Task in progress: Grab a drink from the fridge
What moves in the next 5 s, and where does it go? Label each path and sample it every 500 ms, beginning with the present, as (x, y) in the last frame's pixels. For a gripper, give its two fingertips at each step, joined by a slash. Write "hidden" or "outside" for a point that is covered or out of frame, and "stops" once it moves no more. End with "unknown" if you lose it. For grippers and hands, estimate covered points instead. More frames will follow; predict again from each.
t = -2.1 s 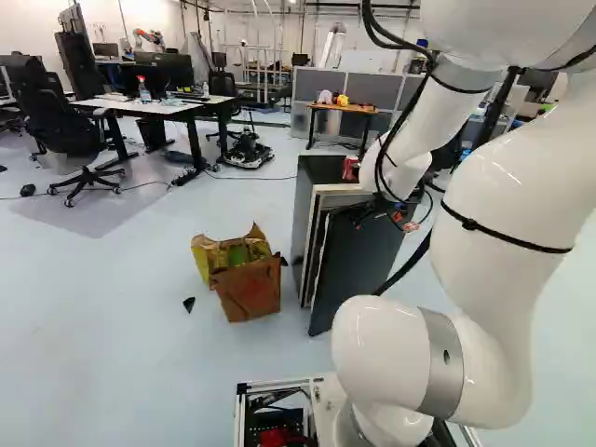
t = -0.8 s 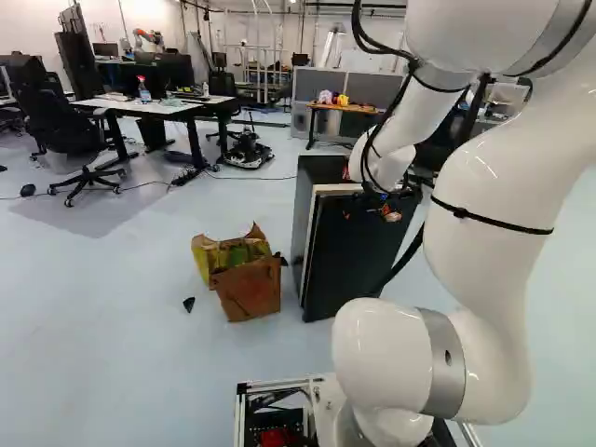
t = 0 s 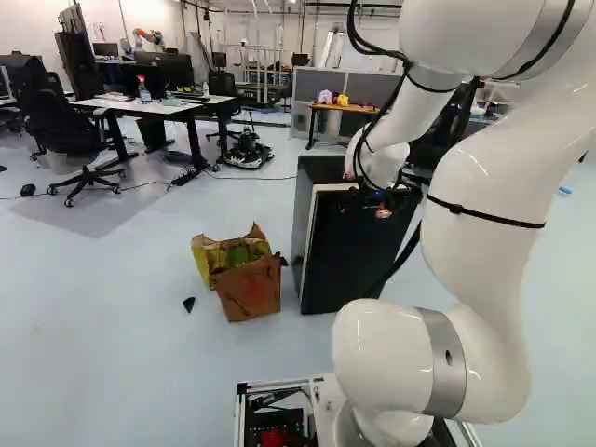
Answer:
robot's right gripper: (342, 209)/(377, 210) (342, 208)/(377, 210) (342, 206)/(377, 208) (342, 205)/(377, 207) (344, 211)/(380, 213) (345, 211)/(383, 214) (343, 204)/(381, 206) (343, 192)/(380, 194) (343, 182)/(380, 184) (341, 172)/(377, 173) (339, 165)/(374, 165)

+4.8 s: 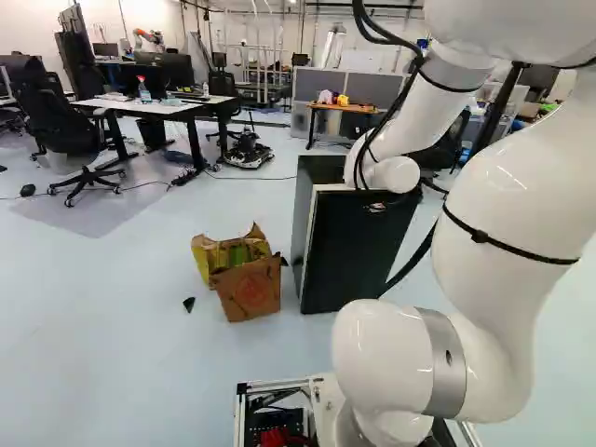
robot's right gripper: (340, 168)/(375, 168) (338, 163)/(372, 163) (334, 162)/(367, 162) (334, 163)/(366, 163) (335, 163)/(366, 164) (336, 163)/(366, 164) (342, 163)/(359, 163) (346, 160)/(358, 160) (348, 152)/(360, 152) stops

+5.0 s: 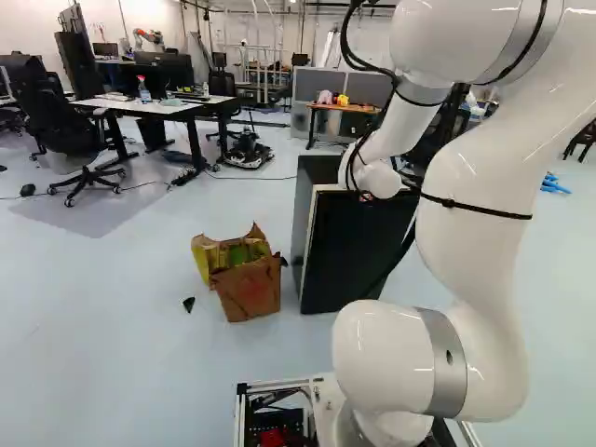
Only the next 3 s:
red soda can: hidden hidden hidden (334, 184) (332, 192) (330, 200) (328, 206)
robot's right gripper: (345, 151)/(358, 151) (338, 156)/(351, 156) (329, 166)/(343, 167) (321, 182)/(336, 182) (317, 195)/(333, 195) (316, 200)/(332, 200) (316, 201)/(332, 201)

